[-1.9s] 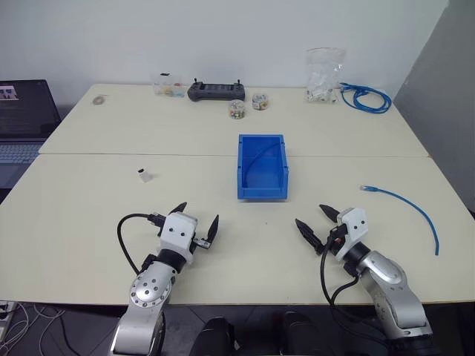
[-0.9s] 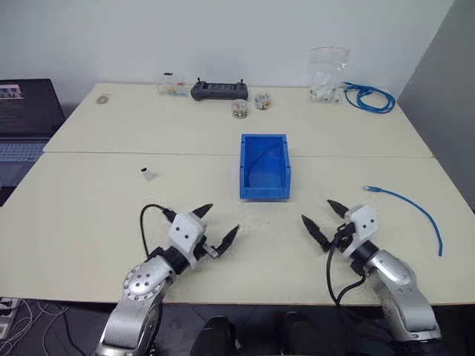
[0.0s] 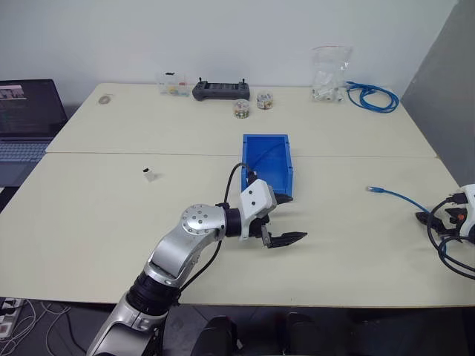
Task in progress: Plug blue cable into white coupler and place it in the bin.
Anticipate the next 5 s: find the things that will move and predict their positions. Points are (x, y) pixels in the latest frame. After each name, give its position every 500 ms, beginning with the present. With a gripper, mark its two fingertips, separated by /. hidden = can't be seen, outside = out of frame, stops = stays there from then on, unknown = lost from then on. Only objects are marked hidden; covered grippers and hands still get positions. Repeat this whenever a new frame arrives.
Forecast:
short blue ethernet cable: (414, 207) (414, 207) (391, 212) (306, 224) (277, 229) (273, 230) (273, 231) (273, 231) (278, 230) (314, 198) (353, 161)
left gripper: (293, 199)/(307, 234) (293, 205)/(305, 239) (253, 218)/(266, 250) (202, 219)/(217, 247) (194, 220)/(209, 248) (202, 220)/(216, 248) (216, 217)/(226, 243) (223, 227)/(227, 237) (227, 231)/(229, 236) (248, 216)/(250, 221) (268, 201)/(271, 205)
right gripper: (415, 214)/(444, 208) (421, 215)/(432, 211) (397, 213)/(399, 210) (312, 222)/(313, 219) (282, 227)/(284, 224) (282, 234)/(290, 216) (277, 254)/(282, 227) (275, 258)/(278, 228) (277, 260)/(280, 231) (274, 252)/(279, 225) (270, 222)/(278, 202)

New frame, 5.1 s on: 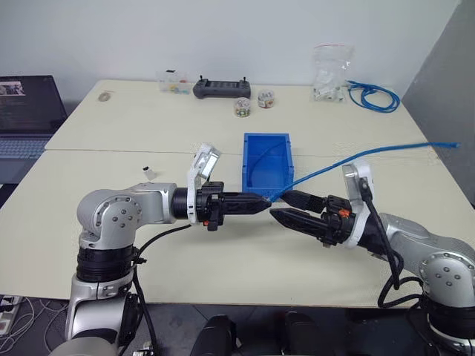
short blue ethernet cable: (355, 159) (355, 142) (349, 131) (355, 135) (341, 154) (331, 155) (326, 155) (323, 155) (320, 163) (303, 187) (271, 216)
small white coupler: (149, 174) (149, 174) (149, 174) (149, 174) (149, 174) hidden hidden hidden hidden (222, 210) (256, 235)
left gripper: (269, 201)/(272, 205) (268, 199)/(272, 203) (272, 200)/(275, 204) (267, 202)/(271, 216) (215, 209)/(235, 228) (164, 187)/(193, 189) (142, 180)/(172, 176) (144, 177)/(155, 174) (170, 186)/(178, 186) (225, 211)/(231, 216) (258, 235)/(263, 244)
right gripper: (269, 211)/(278, 194) (267, 198)/(272, 186) (269, 192)/(272, 188) (263, 201)/(266, 197) (278, 197)/(281, 193) (274, 195)/(277, 191) (270, 194)/(273, 189) (269, 193)/(272, 188) (272, 197)/(275, 193) (271, 208)/(273, 204) (258, 219)/(260, 214)

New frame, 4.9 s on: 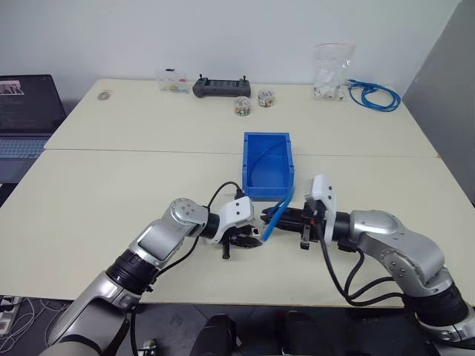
short blue ethernet cable: (278, 212) (252, 231) (252, 242) (249, 254) (248, 254) (247, 254) (244, 254) (244, 251) (250, 233) (271, 142) (239, 150)
small white coupler: (256, 234) (256, 236) (255, 236) (254, 237) (253, 239) (251, 241) (251, 242) (251, 243) (252, 243) (258, 187) (268, 182)
left gripper: (258, 234)/(263, 244) (259, 237)/(262, 245) (257, 237)/(260, 245) (257, 237)/(260, 245) (255, 238)/(259, 246) (254, 240)/(258, 247) (253, 241)/(256, 249) (254, 242)/(257, 250) (243, 234)/(246, 255) (227, 209)/(237, 239) (226, 201)/(237, 233)
right gripper: (260, 217)/(262, 212) (251, 224)/(253, 218) (250, 226)/(253, 220) (248, 227)/(251, 221) (247, 229)/(249, 223) (246, 231)/(247, 225) (244, 233)/(246, 227) (244, 234)/(246, 228) (249, 234)/(250, 228) (257, 173)/(259, 169) (250, 157)/(252, 154)

